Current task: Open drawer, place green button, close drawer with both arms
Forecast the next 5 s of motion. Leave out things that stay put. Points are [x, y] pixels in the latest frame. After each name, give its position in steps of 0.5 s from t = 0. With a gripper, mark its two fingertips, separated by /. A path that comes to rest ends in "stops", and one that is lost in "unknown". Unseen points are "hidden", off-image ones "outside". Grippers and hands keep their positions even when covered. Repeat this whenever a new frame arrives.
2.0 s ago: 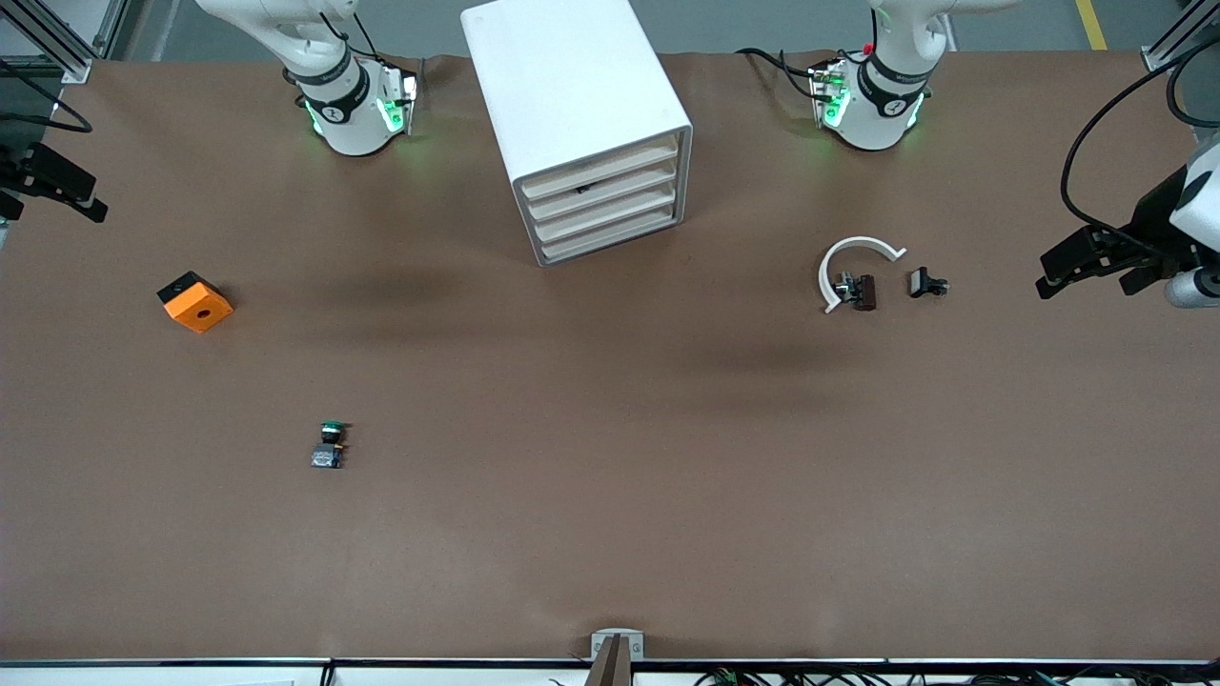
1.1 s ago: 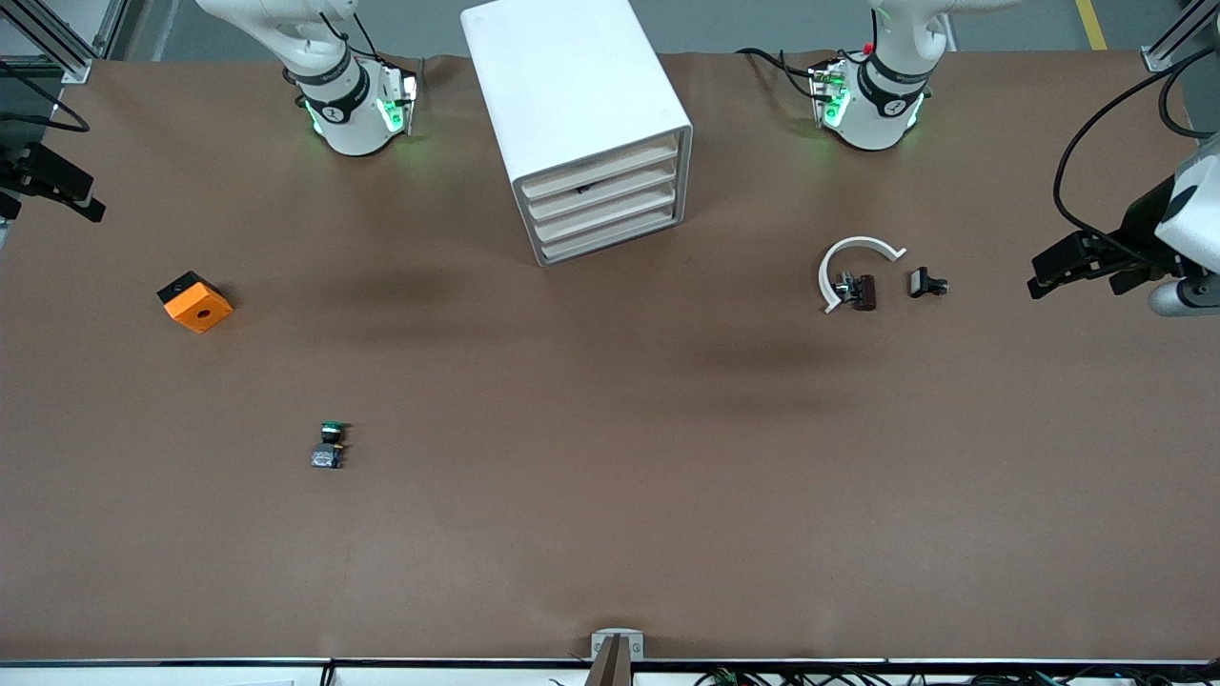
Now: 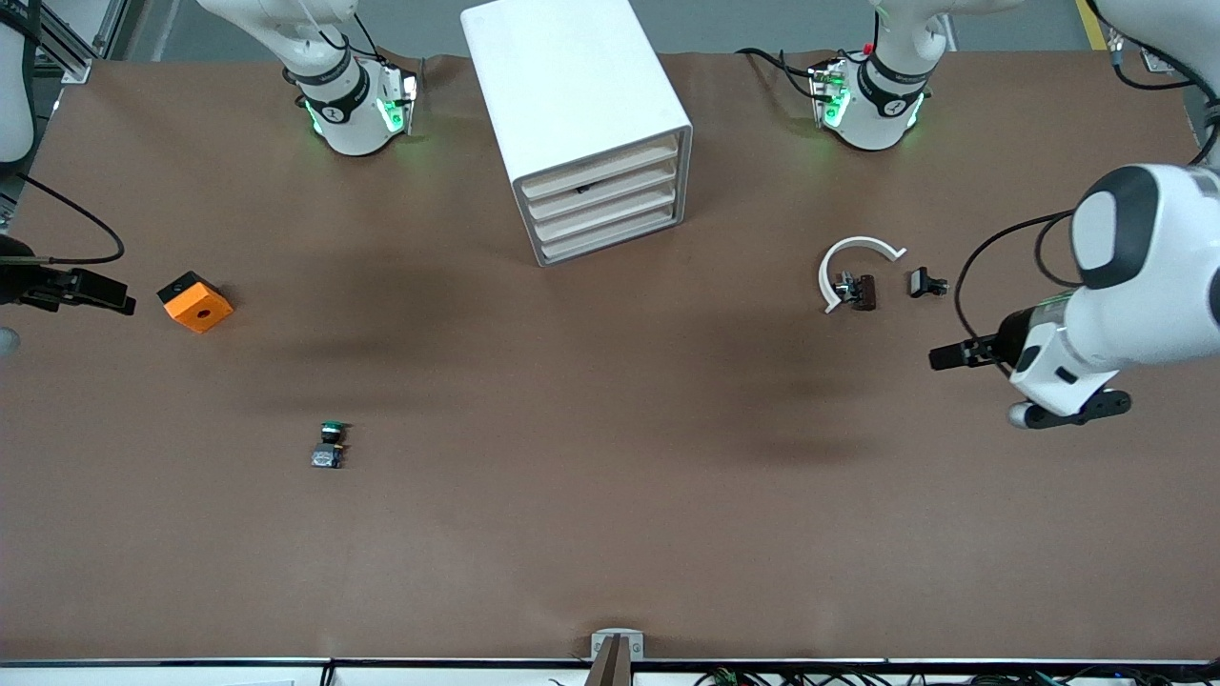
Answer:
robot's left gripper: [932, 362]/[990, 351] [883, 372]/[936, 349] [835, 379]/[875, 338] [769, 358]/[794, 307] [718, 326]/[735, 278] [693, 293]/[706, 254] [668, 263]/[676, 231] [649, 233]/[654, 209] [643, 217]/[646, 195] [641, 194]/[642, 188] [643, 194]/[643, 191]
robot's right gripper: [58, 306]/[129, 309] [106, 351]/[170, 356] [190, 406]/[247, 416] [254, 434]/[304, 444] [286, 444]/[335, 452] [298, 447]/[345, 456] [299, 447]/[346, 456] [301, 452]/[348, 460] [309, 457]/[349, 463] [318, 461]/[339, 465] [326, 450]/[347, 456]

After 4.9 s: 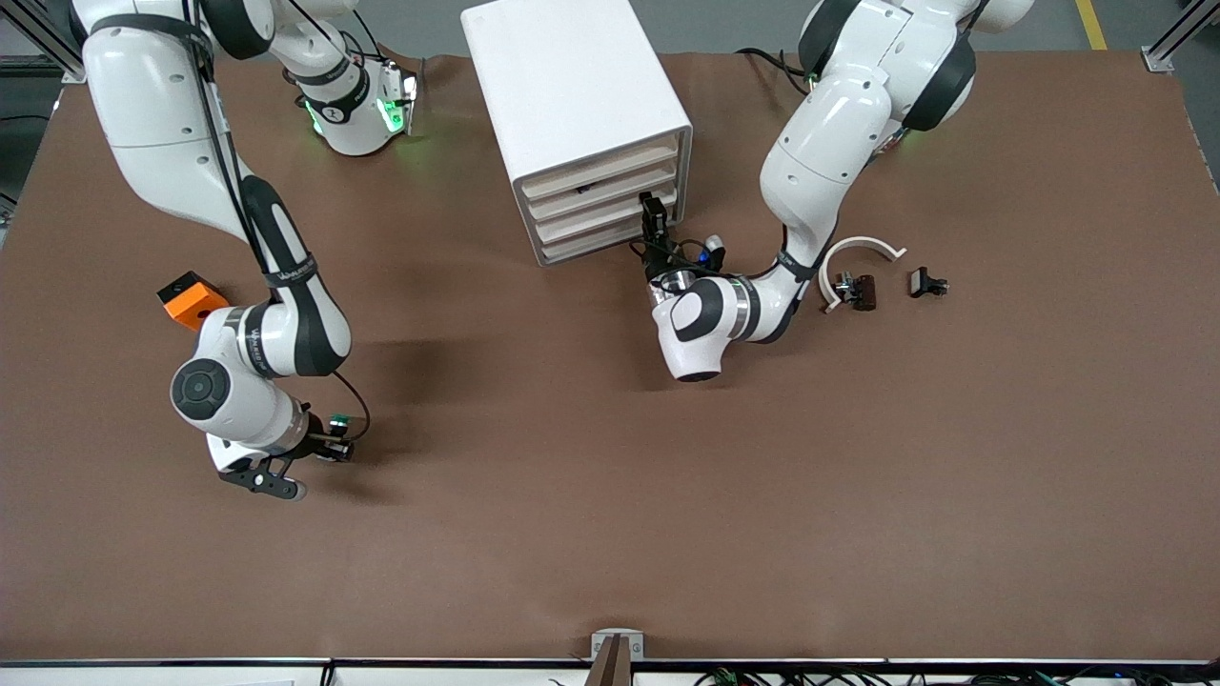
green push button: [335, 438] [391, 416] [453, 371] [516, 325] [558, 293] [587, 270] [605, 257] [608, 262] stops
white cabinet drawer: [585, 162] [589, 171] [596, 189] [603, 208] stops
robot's left gripper: [643, 194]/[643, 190] [647, 202]/[648, 199] [663, 243]/[663, 241] [661, 257]/[663, 249] [676, 289]/[683, 262] [695, 323]/[721, 282] [727, 371]/[763, 332] [733, 419]/[770, 387] [726, 442]/[766, 413] [715, 441]/[758, 415] [682, 405]/[727, 385]
robot's right gripper: [323, 451]/[344, 457] [378, 428]/[398, 438] [425, 395]/[443, 409] [496, 331]/[513, 347] [552, 286]/[567, 303] [581, 257]/[596, 274] [585, 254]/[599, 271] [584, 257]/[598, 273] [590, 259]/[606, 277] [578, 253]/[615, 289] [527, 257]/[575, 291]

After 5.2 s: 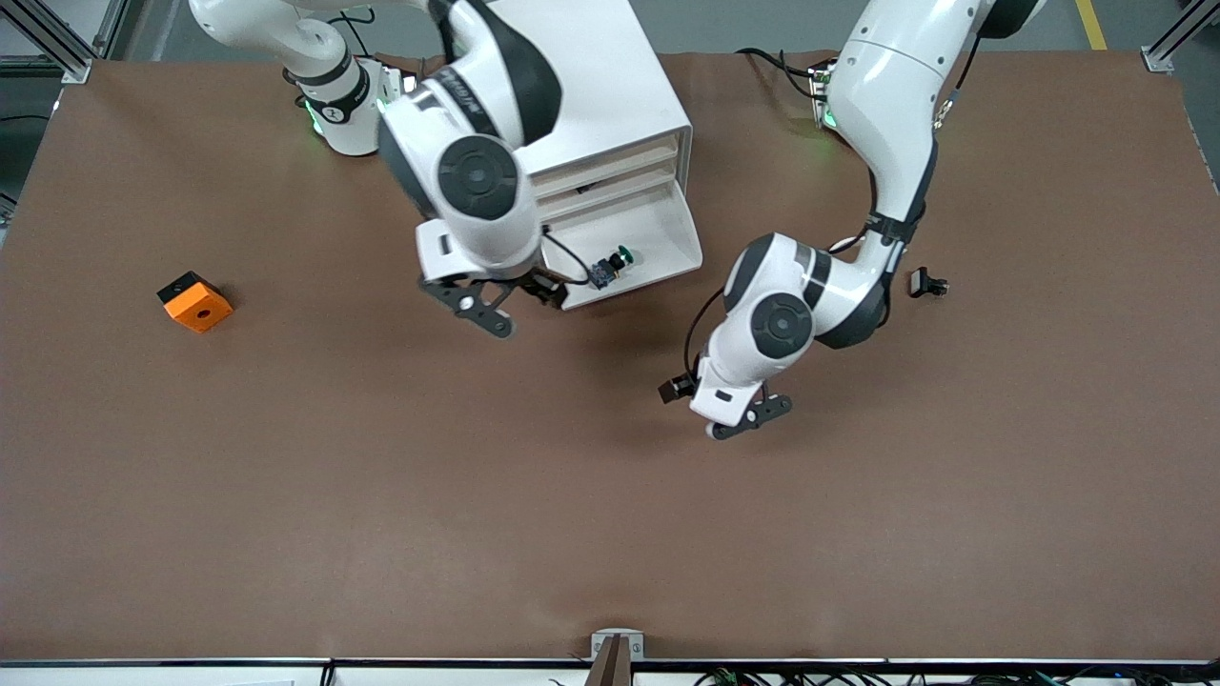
green push button: [610, 267] [610, 267] hidden hidden hidden [585, 213] stops
white cabinet drawer: [606, 215] [606, 215] [606, 215] [599, 195] [589, 169] stops
robot's left gripper: [673, 394]/[719, 374] [642, 359]/[687, 339] [609, 317]/[656, 301] [596, 282]/[642, 269] [587, 260]/[631, 243] [582, 244]/[622, 221] [586, 252]/[624, 226] [646, 343]/[688, 314] [743, 362]/[792, 343] [909, 351]/[969, 343] [999, 316]/[1067, 314]
robot's right gripper: [492, 264]/[545, 296] [308, 303]/[374, 317] [150, 302]/[221, 304] [73, 299]/[144, 299] [51, 295]/[124, 294] [52, 295]/[125, 294] [52, 295]/[125, 294] [28, 292]/[103, 292] [4, 265]/[81, 266] outside/[57, 225] outside/[72, 203]

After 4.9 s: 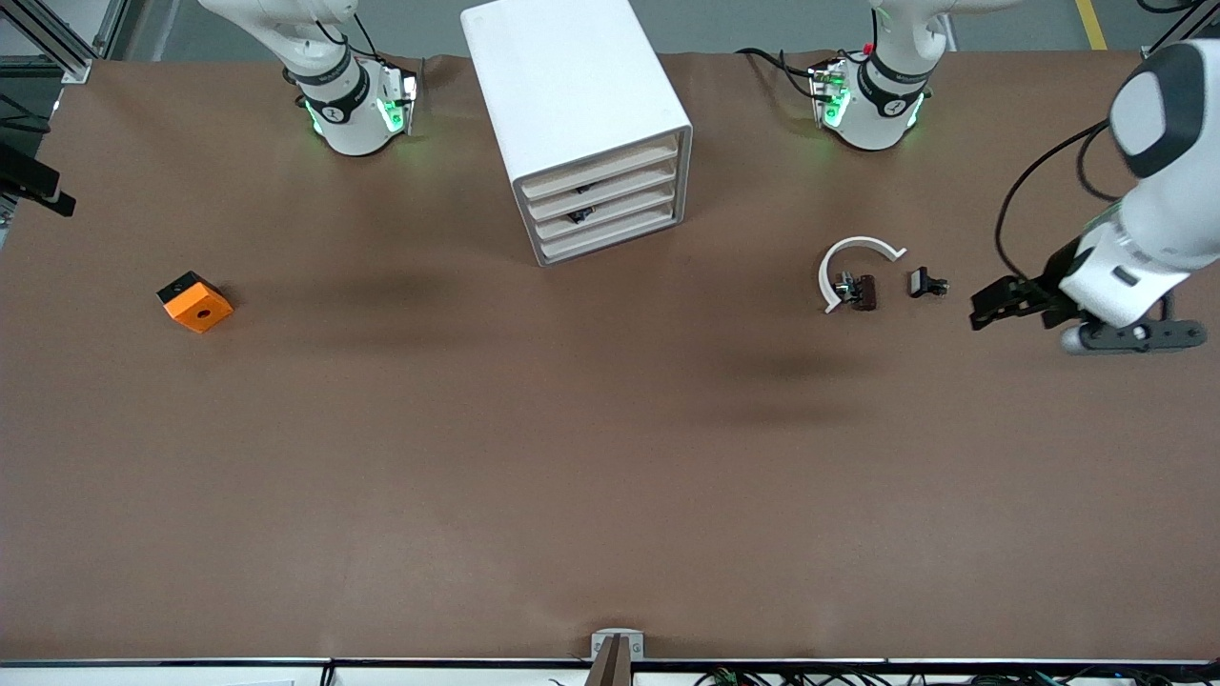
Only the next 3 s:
robot's left gripper: [978, 324]/[1044, 322] [1026, 298]/[1098, 297] [1053, 272]/[1131, 271] [1053, 256]/[1131, 255] [1053, 245]/[1131, 244] [1049, 238]/[1125, 237] [1056, 235]/[1134, 232]
robot's right gripper: outside/[69, 210] outside/[78, 196] stops

